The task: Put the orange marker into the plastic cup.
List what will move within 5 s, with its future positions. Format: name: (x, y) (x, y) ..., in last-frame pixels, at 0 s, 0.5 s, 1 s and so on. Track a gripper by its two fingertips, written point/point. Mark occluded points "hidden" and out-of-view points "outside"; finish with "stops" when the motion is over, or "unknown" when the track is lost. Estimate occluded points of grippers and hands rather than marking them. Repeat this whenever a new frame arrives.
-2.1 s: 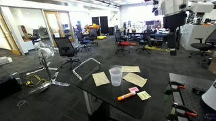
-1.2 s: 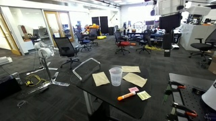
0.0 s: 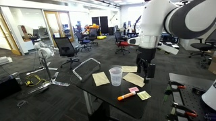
gripper: (138, 73)/(145, 82) (134, 82)/(140, 92) (133, 82)/(139, 92) (129, 84)/(136, 94) (126, 85)/(132, 95) (122, 87)/(129, 96) (120, 89)/(127, 99) (119, 92)/(126, 102) (119, 96)/(122, 101) (119, 97)/(121, 99) (116, 95)/(117, 97)

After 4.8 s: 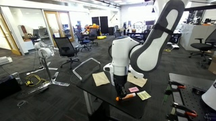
orange marker: (126, 97) (120, 90) (115, 79) (114, 72) (113, 65) (111, 60) (110, 57) (109, 54) (113, 55) (115, 55) hidden
gripper: (119, 98)/(120, 100) (112, 90)/(113, 92) (107, 77)/(107, 79) (104, 64)/(103, 66) (105, 61)/(104, 62) (105, 61)/(104, 62) (103, 55)/(102, 57) (103, 47)/(101, 48) (108, 48)/(106, 49) (116, 49)/(114, 49) (118, 51)/(115, 52)

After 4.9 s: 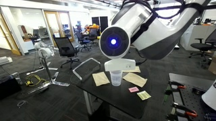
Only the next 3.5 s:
gripper: (118, 50)/(115, 51) (117, 54)/(115, 54) (117, 56)/(114, 56) (117, 57)/(115, 57) (119, 60)/(116, 60) (121, 61)/(116, 61) (125, 60)/(113, 61) (127, 49)/(114, 50)

